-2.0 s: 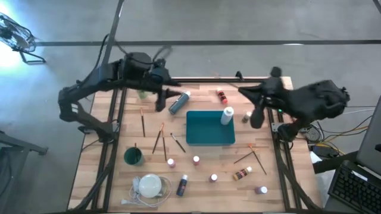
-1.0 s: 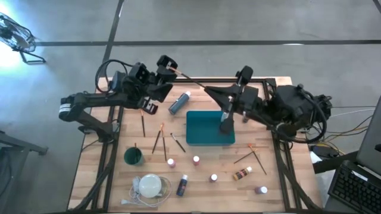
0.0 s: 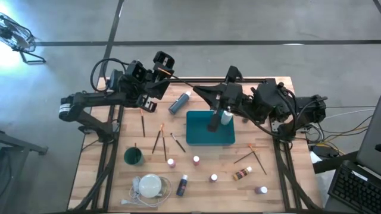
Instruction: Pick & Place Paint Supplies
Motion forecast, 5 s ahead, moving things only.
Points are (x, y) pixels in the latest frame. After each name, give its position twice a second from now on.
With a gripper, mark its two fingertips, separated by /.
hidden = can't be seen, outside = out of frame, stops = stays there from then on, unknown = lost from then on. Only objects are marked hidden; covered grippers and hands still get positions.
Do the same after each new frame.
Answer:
orange-tipped paintbrush: (180, 80) (181, 82) (182, 84) (175, 89) (154, 98) (149, 109) (131, 121) (126, 134) (126, 141) (130, 144) (132, 147)
robot's left gripper: (174, 71)/(170, 81) (175, 75)/(175, 76) (176, 76)/(176, 77) (174, 82)/(174, 83) (151, 91)/(151, 92) (169, 120)/(169, 121) (134, 125)/(134, 125) (129, 131)/(129, 132) (132, 140)/(133, 141) (134, 143)/(134, 144) (135, 148)/(135, 148)
robot's right gripper: (194, 88)/(194, 88) (193, 88)/(193, 88) (197, 87)/(198, 84) (221, 91)/(224, 82) (223, 90)/(227, 82) (223, 90)/(227, 83) (223, 89)/(227, 82) (222, 90)/(226, 82) (222, 89)/(226, 83) (222, 89)/(226, 82) (224, 86)/(228, 80)

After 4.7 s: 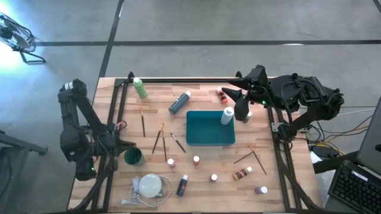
orange-tipped paintbrush: (131, 146) (133, 149) (134, 151) stops
robot's left gripper: (135, 145)/(135, 145) (136, 149)/(136, 150) (138, 151)/(138, 151) (138, 151)/(138, 153) (137, 153)/(137, 156) (132, 144)/(132, 148) (126, 116)/(127, 120) (117, 84)/(119, 87) (118, 82)/(120, 84) (116, 80)/(118, 83) (128, 80)/(131, 82)
robot's right gripper: (222, 89)/(227, 82) (226, 84)/(230, 77) (229, 80)/(232, 75) (229, 79)/(233, 73) (229, 79)/(233, 73) (229, 78)/(232, 74) (237, 76)/(239, 73) (241, 74)/(243, 71) (244, 68)/(248, 65) (242, 62)/(248, 59) (241, 63)/(246, 60)

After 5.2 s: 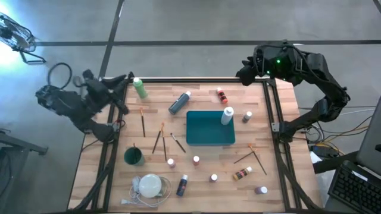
robot's left gripper: (134, 79)/(137, 82) (153, 74)/(156, 78) (138, 66)/(141, 69) (138, 69)/(140, 72) (135, 72)/(137, 74) (132, 74)/(137, 78) (134, 77)/(138, 81) (132, 79)/(136, 83) (133, 80)/(138, 85) (133, 76)/(138, 80) (125, 78)/(130, 82)
robot's right gripper: (242, 62)/(247, 59) (240, 62)/(244, 60) (239, 64)/(243, 61) (236, 67)/(242, 63) (233, 72)/(239, 68) (232, 76)/(238, 71) stops

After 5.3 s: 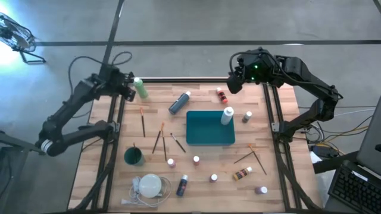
light green paint bottle: (141, 88) (141, 88) (141, 88) (142, 87) (144, 86) (150, 85) (160, 84) (175, 81) stops
robot's left gripper: (126, 88)/(131, 91) (134, 100)/(140, 102) (139, 96)/(147, 99) (135, 90)/(144, 93) (140, 89)/(149, 91) (147, 86)/(151, 88) (156, 91)/(158, 93) (159, 95)/(160, 96) (162, 84)/(167, 90) (166, 80)/(173, 86) (171, 79)/(178, 84)

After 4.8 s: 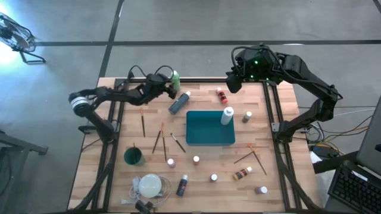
light green paint bottle: (175, 81) (176, 81) (177, 81) (177, 81) (178, 81) (180, 82) (184, 83) (188, 85) (191, 92) (194, 99) (195, 101)
robot's left gripper: (167, 78)/(174, 83) (170, 78)/(179, 83) (173, 77)/(183, 82) (174, 76)/(184, 81) (175, 77)/(182, 80) (179, 80)/(184, 82) (186, 85)/(190, 88) (189, 82)/(192, 86) (194, 92)/(194, 97) (197, 98)/(197, 104) (197, 101)/(197, 107)
robot's right gripper: (227, 73)/(231, 69) (227, 77)/(233, 71) (227, 77)/(233, 71) (227, 77)/(233, 72) (227, 77)/(233, 72) (228, 77)/(232, 72) (227, 77)/(233, 72) (226, 79)/(231, 73) (218, 85)/(221, 79) (209, 90)/(211, 82) (198, 95)/(200, 86)

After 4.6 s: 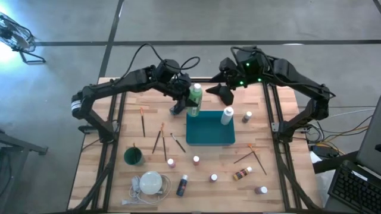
light green paint bottle: (195, 100) (195, 102) (195, 103) (195, 104) (195, 104) (200, 106) (205, 109) (210, 111) (216, 117) (221, 121) (226, 125)
robot's left gripper: (197, 99)/(197, 105) (197, 102)/(197, 108) (198, 102)/(198, 108) (198, 103)/(198, 108) (198, 102)/(197, 109) (196, 101)/(196, 109) (193, 102)/(193, 111) (180, 83)/(184, 94) (176, 68)/(182, 79) (175, 66)/(181, 77) (174, 65)/(181, 76)
robot's right gripper: (206, 91)/(209, 82) (195, 95)/(197, 86) (194, 96)/(196, 89) (194, 95)/(195, 90) (195, 94)/(195, 90) (202, 96)/(203, 92) (206, 99)/(208, 95) (211, 107)/(213, 103) (215, 113)/(217, 109) (222, 118)/(225, 115) (226, 121)/(229, 119)

